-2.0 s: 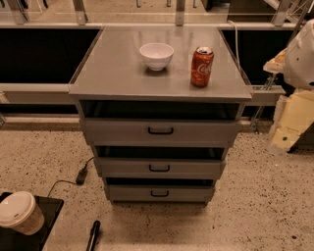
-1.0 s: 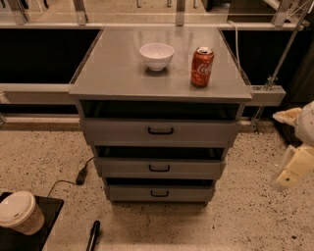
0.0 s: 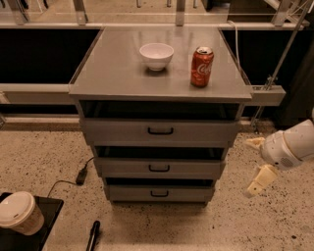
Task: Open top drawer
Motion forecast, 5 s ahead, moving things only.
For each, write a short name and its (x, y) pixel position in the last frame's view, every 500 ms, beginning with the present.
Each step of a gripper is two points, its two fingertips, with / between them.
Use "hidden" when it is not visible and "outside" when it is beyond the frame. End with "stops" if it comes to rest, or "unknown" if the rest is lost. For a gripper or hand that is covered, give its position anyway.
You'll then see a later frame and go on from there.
white gripper with yellow fingers: (245, 142)/(246, 196) (225, 132)/(227, 184) (212, 124)/(213, 176) (203, 118)/(200, 169) (192, 114)/(180, 161) (194, 111)/(178, 157) (193, 112)/(177, 158) (192, 114)/(175, 159) (190, 114)/(173, 159) (189, 113)/(172, 156) (188, 113)/(171, 152)

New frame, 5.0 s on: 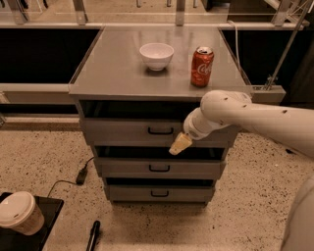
grey drawer with black handle: (160, 123) (160, 123) (160, 124) (160, 124) (160, 125) (160, 125) (160, 125) (159, 127) (159, 128) stops
white gripper with yellow fingers: (188, 113)/(171, 152) (183, 121)/(175, 143) (182, 124)/(177, 136) (182, 125)/(179, 133) (182, 125)/(179, 133) (183, 126)/(179, 134) (183, 126)/(179, 134) (183, 127)/(178, 138) (184, 128)/(179, 140) (184, 129)/(179, 141) (184, 130)/(180, 142)

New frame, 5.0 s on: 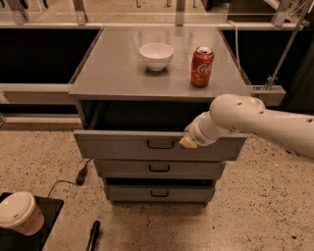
grey drawer with black handle: (160, 130) (160, 132) (160, 133) (160, 135) (159, 136) (159, 138) (159, 139) (159, 141) (159, 141) stops
white gripper with yellow fingers: (184, 130)/(180, 142) (184, 134)/(180, 146) (185, 136)/(180, 148) (185, 139)/(181, 151) (185, 142)/(181, 154) (185, 145)/(182, 157) (185, 148)/(182, 160) (186, 151)/(182, 163) (187, 152)/(183, 165) (187, 156)/(183, 168) (188, 157)/(184, 170)

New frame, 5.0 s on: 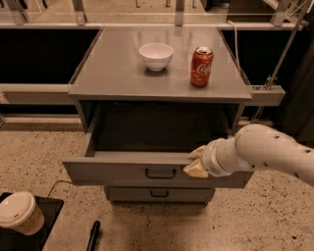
grey drawer with black handle: (159, 144) (159, 145) (159, 147) (159, 148) (159, 149) (159, 149) (159, 150) (159, 152) (159, 153) stops
white gripper with yellow fingers: (188, 157)/(184, 170) (188, 159)/(184, 172) (188, 162)/(184, 175) (188, 164)/(184, 177) (189, 166)/(184, 178) (189, 168)/(185, 180) (189, 170)/(185, 182) (189, 173)/(185, 186) (190, 175)/(186, 188) (190, 177)/(187, 189) (190, 178)/(187, 191)

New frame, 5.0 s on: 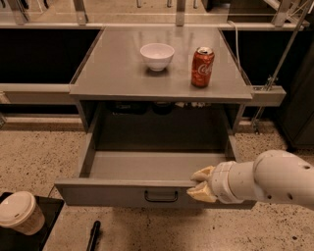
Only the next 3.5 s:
white gripper with yellow fingers: (190, 178)/(187, 191) (191, 180)/(187, 194) (191, 182)/(187, 196) (191, 184)/(188, 198) (191, 186)/(188, 200) (192, 186)/(188, 200) (200, 176)/(186, 205) (211, 162)/(186, 227)

